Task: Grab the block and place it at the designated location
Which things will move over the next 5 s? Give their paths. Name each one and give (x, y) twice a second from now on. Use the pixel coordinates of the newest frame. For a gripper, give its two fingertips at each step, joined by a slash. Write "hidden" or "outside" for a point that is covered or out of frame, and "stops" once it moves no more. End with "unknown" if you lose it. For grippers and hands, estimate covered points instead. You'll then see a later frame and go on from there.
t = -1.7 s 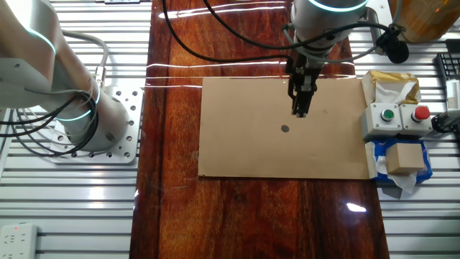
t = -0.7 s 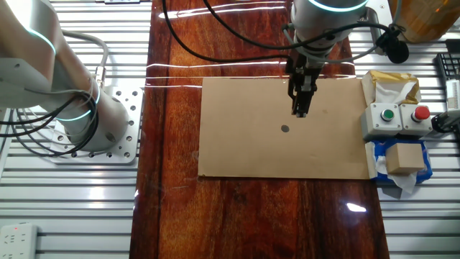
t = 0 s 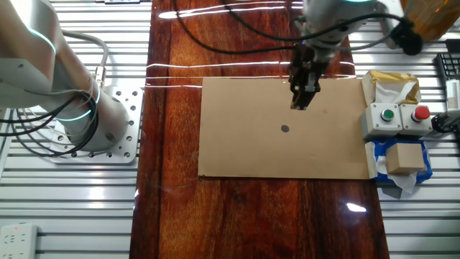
gripper: (292, 77)/(295, 108) (292, 91)/(293, 98) (298, 95)/(298, 95) (319, 114)/(319, 114) (352, 136)/(352, 136) (371, 146)/(371, 146) (387, 153)/(387, 153) (398, 154)/(398, 154) (403, 151)/(403, 151) stops

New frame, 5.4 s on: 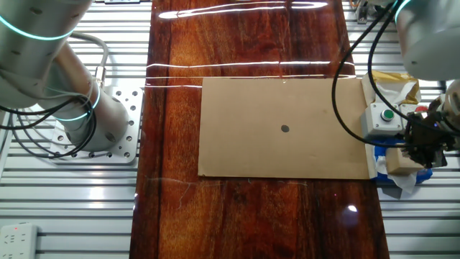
gripper: (405, 150)/(405, 151) (402, 141)/(408, 159) (399, 131)/(412, 165) (399, 127)/(413, 166) (399, 127)/(413, 166) (399, 127)/(413, 166) (399, 127)/(412, 166) (385, 131)/(399, 169) (387, 131)/(400, 169) (384, 132)/(399, 170) (386, 135)/(398, 169)

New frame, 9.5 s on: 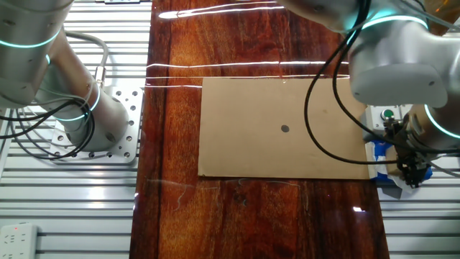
gripper: (386, 135)/(402, 174) (393, 136)/(409, 175) (393, 138)/(409, 177) (397, 139)/(413, 177) (402, 139)/(416, 178) (409, 138)/(417, 178) (409, 141)/(416, 176) stops

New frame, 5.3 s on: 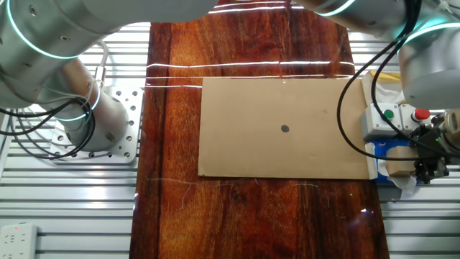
wooden block: (405, 161) (408, 158) (409, 157) (408, 156) (379, 147) (358, 140) (336, 134) (315, 130) (295, 124) (291, 122) (286, 121)
gripper: (409, 145)/(414, 173) (414, 145)/(418, 167) (412, 144)/(417, 166) (416, 143)/(420, 166) (388, 138)/(392, 161) (363, 127)/(365, 150) (344, 121)/(346, 143) (321, 117)/(321, 138) (303, 113)/(302, 134) (293, 109)/(292, 130) (293, 109)/(292, 130)

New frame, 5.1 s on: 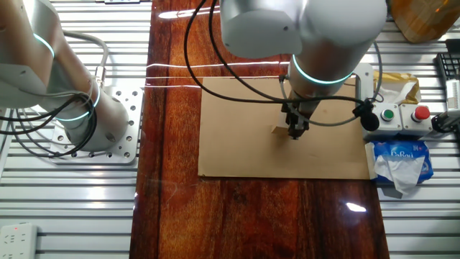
gripper: (293, 110)/(292, 130) (293, 112)/(292, 132) (293, 113)/(293, 132) (294, 113)/(293, 132) (294, 110)/(293, 134) (297, 102)/(295, 138) (299, 96)/(298, 132) (299, 90)/(301, 125) stops

